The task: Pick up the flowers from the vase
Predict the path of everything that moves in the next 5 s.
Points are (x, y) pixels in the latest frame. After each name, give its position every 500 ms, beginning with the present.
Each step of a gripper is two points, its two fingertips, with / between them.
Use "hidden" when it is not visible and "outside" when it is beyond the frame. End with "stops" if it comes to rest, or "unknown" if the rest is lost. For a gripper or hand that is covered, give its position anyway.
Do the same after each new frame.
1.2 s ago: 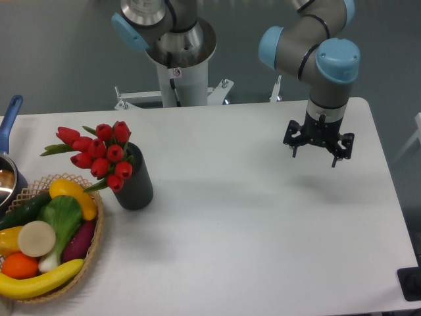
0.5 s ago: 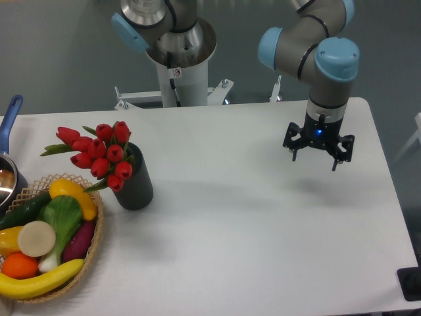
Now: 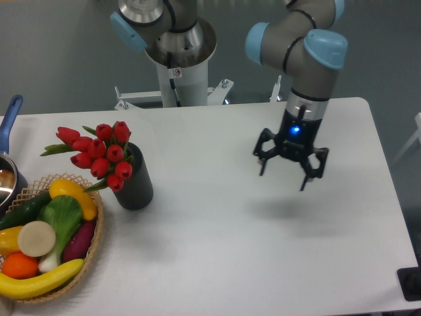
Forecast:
red tulip bouquet: (103, 155) (103, 155) (103, 155) (103, 155) (102, 155) (100, 155) (97, 153) (100, 153) (107, 145) (113, 137) (125, 122)
gripper: (299, 188)/(261, 174) (242, 181)/(207, 161) (192, 158)/(159, 133) (148, 155)/(120, 127) (135, 165)/(110, 135) (115, 164)/(103, 148) (111, 159)/(111, 159) (113, 155)/(113, 155) (117, 151)/(117, 151) (122, 141)/(122, 141) (126, 128)/(126, 128)

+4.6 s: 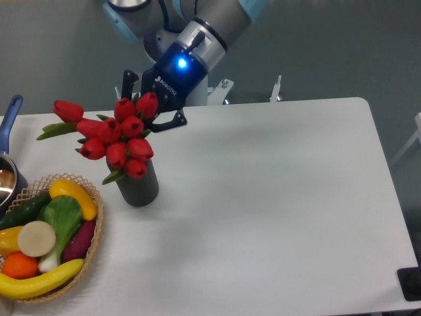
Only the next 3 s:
red tulip bouquet: (114, 136) (128, 118) (156, 108) (233, 128) (291, 161) (316, 176) (320, 179)
gripper: (123, 139)/(123, 139) (128, 124)/(128, 124) (153, 108)/(153, 108) (245, 140)/(245, 140) (304, 160)/(304, 160) (314, 160)/(314, 160) unknown

